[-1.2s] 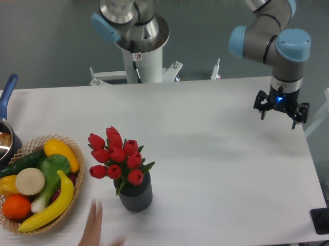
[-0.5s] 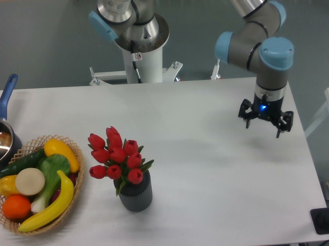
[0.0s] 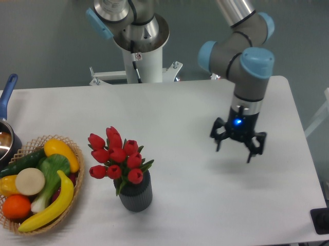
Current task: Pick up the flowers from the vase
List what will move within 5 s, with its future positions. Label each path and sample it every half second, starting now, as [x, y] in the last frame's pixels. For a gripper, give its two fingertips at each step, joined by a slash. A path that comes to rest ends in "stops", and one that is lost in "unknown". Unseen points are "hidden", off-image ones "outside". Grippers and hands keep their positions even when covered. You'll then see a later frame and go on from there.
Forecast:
red tulip bouquet: [120, 160] [120, 160] [120, 160] [120, 160] [120, 160] [120, 160] [118, 160] [124, 148] [130, 136] [133, 119] [150, 98]
gripper: [247, 160]/[218, 150] [205, 173]/[177, 156] [167, 166]/[142, 145] [141, 170]/[119, 147] [136, 176]/[115, 153] [128, 180]/[113, 162] [123, 173]/[122, 173] [125, 169]/[124, 169] [128, 156]/[127, 155] [127, 145]/[125, 143] [136, 122]/[133, 119]

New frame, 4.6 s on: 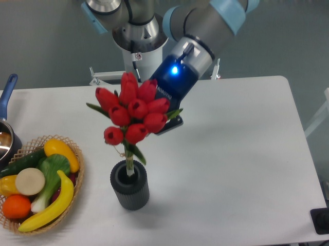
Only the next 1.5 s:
red tulip bouquet: [133, 114] [155, 93] [226, 108] [266, 116]
gripper: [130, 141]/[127, 139] [148, 121]/[145, 119] [241, 132]/[237, 131] [275, 121]/[272, 121]

